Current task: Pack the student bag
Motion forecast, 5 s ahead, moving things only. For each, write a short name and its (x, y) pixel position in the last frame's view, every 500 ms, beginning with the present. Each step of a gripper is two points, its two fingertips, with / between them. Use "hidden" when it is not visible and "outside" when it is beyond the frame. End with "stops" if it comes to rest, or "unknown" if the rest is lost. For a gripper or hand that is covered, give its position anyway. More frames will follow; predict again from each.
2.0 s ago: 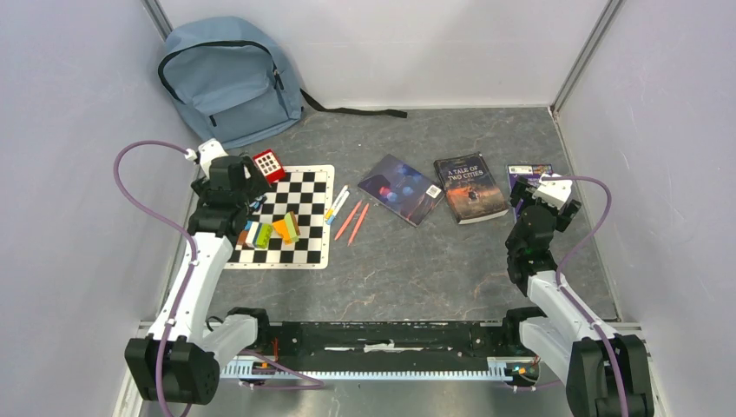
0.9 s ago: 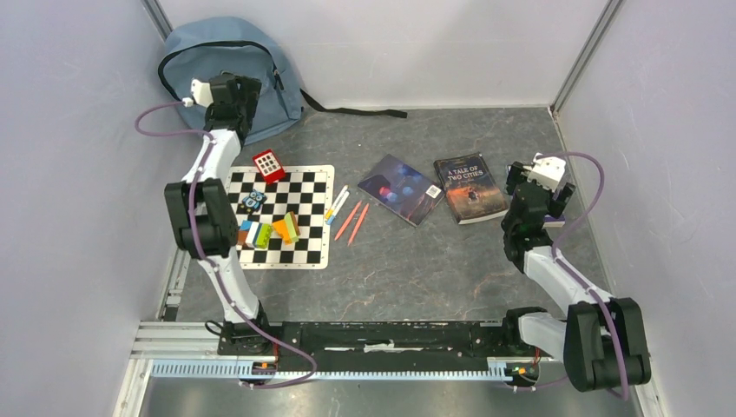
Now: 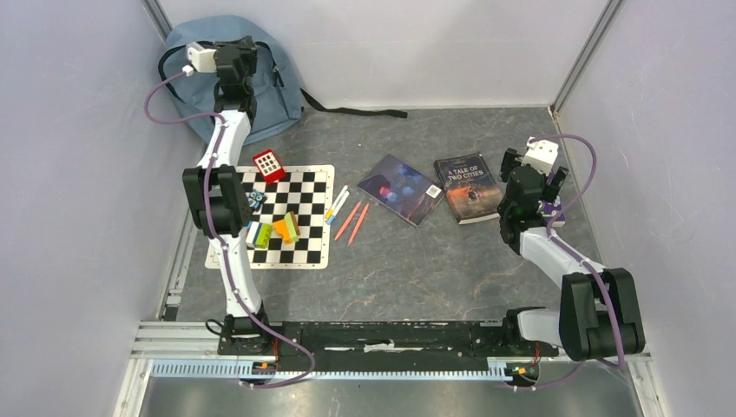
blue backpack: (230, 81) (239, 78) (283, 76) (346, 91) (396, 125) (390, 133) (390, 135) stops
robot's left gripper: (248, 46)/(249, 37) (251, 46)/(251, 46) (288, 17)/(288, 17) (353, 35)/(353, 35) (407, 93)/(407, 93) (405, 110)/(405, 110) (405, 115)/(405, 115) (392, 131)/(414, 134) (393, 167)/(418, 182) (410, 163)/(422, 171) (418, 163)/(420, 164)
robot's right gripper: (520, 162)/(553, 174) (522, 162)/(555, 173) (528, 159)/(561, 172) (514, 145)/(549, 152) (470, 150)/(502, 143) (445, 145)/(470, 126) (412, 145)/(433, 121) (424, 128)/(424, 128) (429, 130)/(429, 130) stops

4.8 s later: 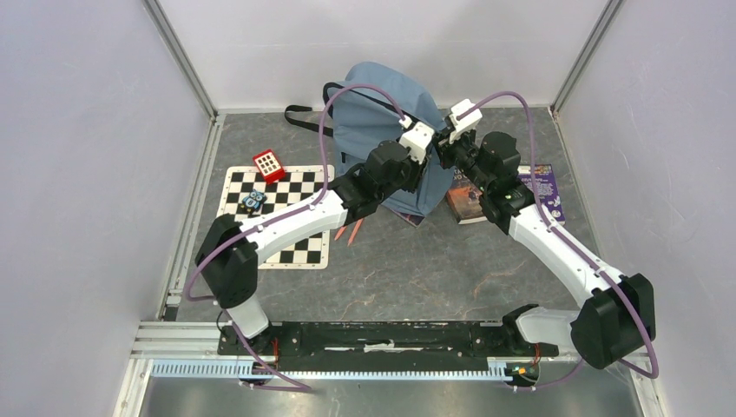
robot's left gripper: (414, 162)/(425, 169) (417, 163)/(417, 163) (416, 158)/(416, 158) (415, 156)/(415, 156) (415, 151)/(415, 151) (416, 154)/(416, 154) (416, 154)/(416, 154) (418, 157)/(418, 157) (416, 153)/(416, 153) (402, 123)/(402, 123) (389, 100)/(389, 100)
robot's right gripper: (430, 133)/(430, 133) (430, 135)/(430, 135) (429, 138)/(429, 138) (428, 142)/(432, 140) (434, 157)/(465, 140) (421, 174)/(449, 157) (409, 174)/(439, 157) (413, 167)/(439, 156) (426, 163)/(427, 163) (431, 166)/(431, 166) (435, 169)/(435, 169)

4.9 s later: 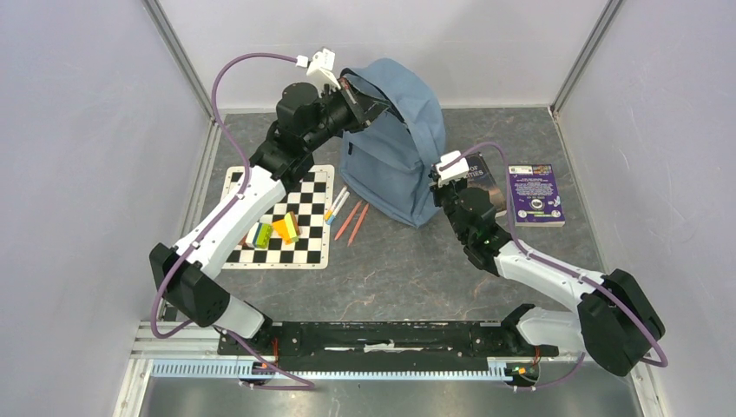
robot's left gripper: (388, 101)/(388, 101) (377, 86)/(377, 86) (361, 83)/(361, 83) (363, 97)/(363, 97) (362, 97)/(362, 97) (352, 87)/(352, 87) (333, 92)/(333, 92) (318, 97)/(318, 97) (327, 121)/(327, 121) (339, 143)/(339, 143) (332, 152)/(345, 146)
robot's right gripper: (435, 169)/(435, 169) (438, 171)/(438, 171) (430, 180)/(455, 170) (416, 159)/(448, 139) (384, 124)/(411, 102) (405, 115)/(405, 115) (409, 117)/(409, 117) (412, 116)/(412, 116) (413, 115)/(413, 115) (409, 112)/(409, 112) (404, 115)/(414, 108)

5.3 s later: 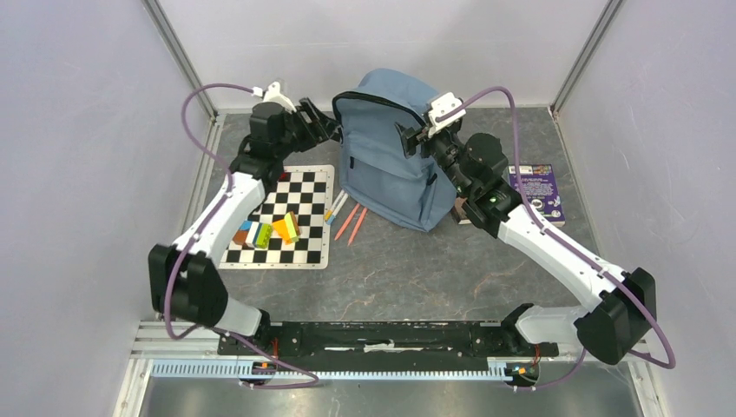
robot's left gripper: (318, 131)/(337, 123) (321, 91)/(341, 78) (333, 102)/(351, 83) (338, 105)/(353, 88) (341, 126)/(358, 108) (341, 131)/(359, 115) (346, 133)/(357, 122) (354, 133)/(354, 133) (349, 140)/(349, 140) (347, 147)/(347, 147) (347, 147)/(347, 147)
robot's right gripper: (397, 121)/(425, 103) (403, 115)/(438, 94) (392, 89)/(429, 67) (383, 92)/(412, 74) (386, 99)/(411, 82) (389, 104)/(413, 88) (391, 106)/(414, 91) (398, 100)/(432, 80) (498, 87)/(539, 85) (479, 205)/(511, 198) (459, 236)/(484, 217)

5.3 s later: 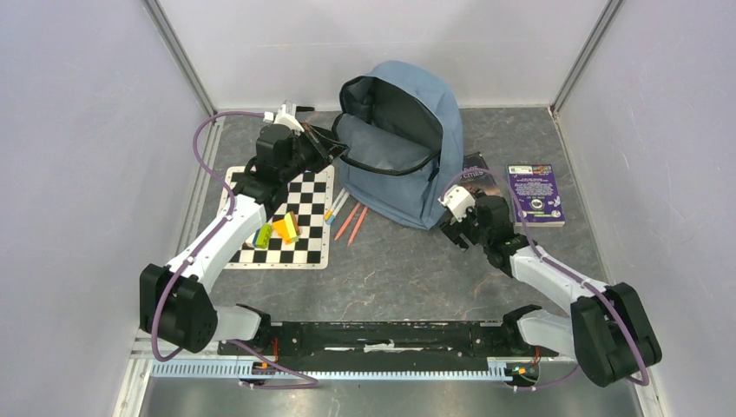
A Tale of Two Cities book: (470, 188) (473, 186) (491, 181) (526, 170) (497, 211) (470, 243) (470, 243) (470, 244) (470, 244) (473, 238) (480, 233)
purple book: (536, 195) (536, 195) (543, 195) (550, 198) stops
robot's right gripper: (456, 231)/(477, 210) (458, 224)/(472, 207) (480, 211)/(480, 211) (523, 178)/(523, 178) (523, 46)/(523, 46) (473, 115)/(495, 109) (457, 223)/(487, 214) (445, 231)/(473, 221) (438, 251)/(465, 236) (451, 240)/(456, 237) (471, 231)/(471, 231)

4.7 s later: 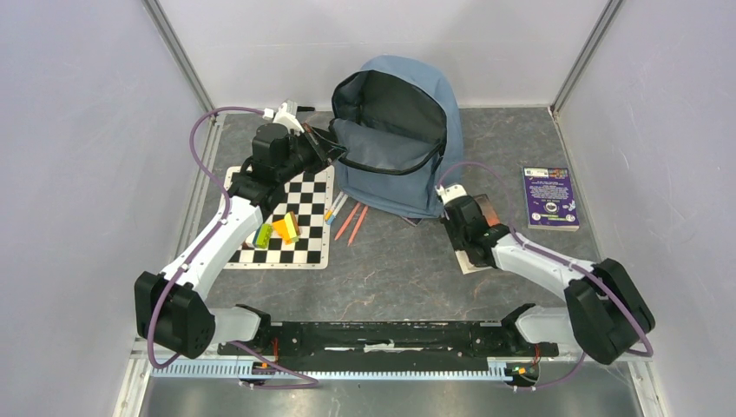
blue backpack: (398, 138) (398, 138) (402, 134) (416, 127) (424, 123) (423, 122) (423, 122) (422, 124) (420, 126) stops
A Tale of Two Cities book: (476, 233) (484, 234) (473, 230) (468, 228) (462, 225) (455, 229) (451, 236) (445, 187) (438, 152) (431, 136) (423, 125)
robot's left gripper: (345, 149)/(345, 149) (342, 151)/(347, 149) (358, 151)/(387, 150) (409, 158)/(437, 161) (420, 186)/(447, 177) (432, 206)/(452, 194) (447, 202)/(447, 202) (445, 171)/(445, 171) (419, 117)/(419, 117) (421, 117)/(421, 117) (415, 111)/(415, 111)
robot's right gripper: (459, 235)/(459, 235) (479, 226)/(479, 226) (476, 214)/(476, 214) (470, 205)/(470, 205) (455, 202)/(455, 202) (447, 207)/(447, 207) (430, 200)/(459, 193) (467, 149)/(497, 148) (456, 131)/(470, 127) (448, 133)/(461, 126) (430, 134)/(433, 131)

